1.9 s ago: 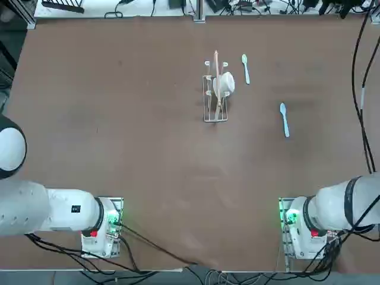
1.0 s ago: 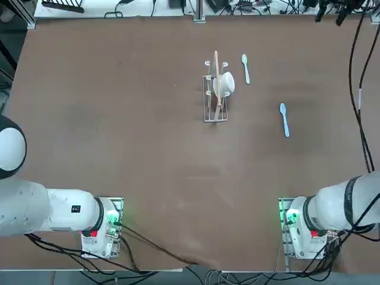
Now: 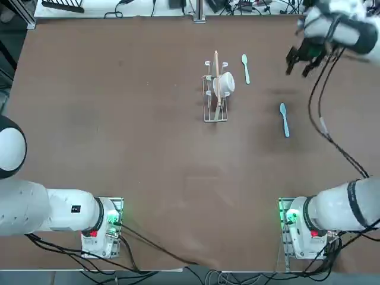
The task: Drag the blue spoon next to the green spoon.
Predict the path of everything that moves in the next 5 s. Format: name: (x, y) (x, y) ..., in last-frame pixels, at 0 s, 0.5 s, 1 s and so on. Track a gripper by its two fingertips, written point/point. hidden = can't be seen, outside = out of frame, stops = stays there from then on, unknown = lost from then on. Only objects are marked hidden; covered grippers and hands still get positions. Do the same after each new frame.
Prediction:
right gripper: (287, 74)/(304, 77) (283, 91)/(299, 93) (278, 108)/(293, 110) (277, 115)/(292, 117) (278, 118)/(292, 120) (278, 121)/(292, 122) (279, 121)/(290, 122) (280, 121)/(289, 122) (282, 121)/(287, 122) (282, 121)/(287, 122) (282, 116)/(287, 117)

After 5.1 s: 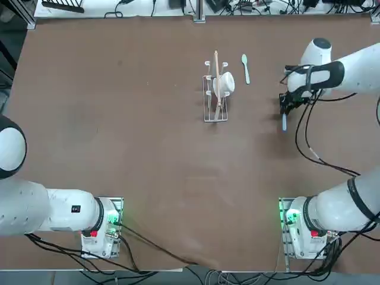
blue spoon: (284, 114) (284, 90) (280, 69) (272, 64) (264, 59) (262, 62) (261, 65) stops
right gripper: (282, 115)/(287, 115) (281, 89)/(286, 90) (277, 68)/(282, 68) (270, 64)/(274, 64) (262, 59)/(267, 60) (259, 63)/(264, 63) (258, 66)/(264, 66) (264, 53)/(273, 54) (277, 27)/(292, 27) outside outside

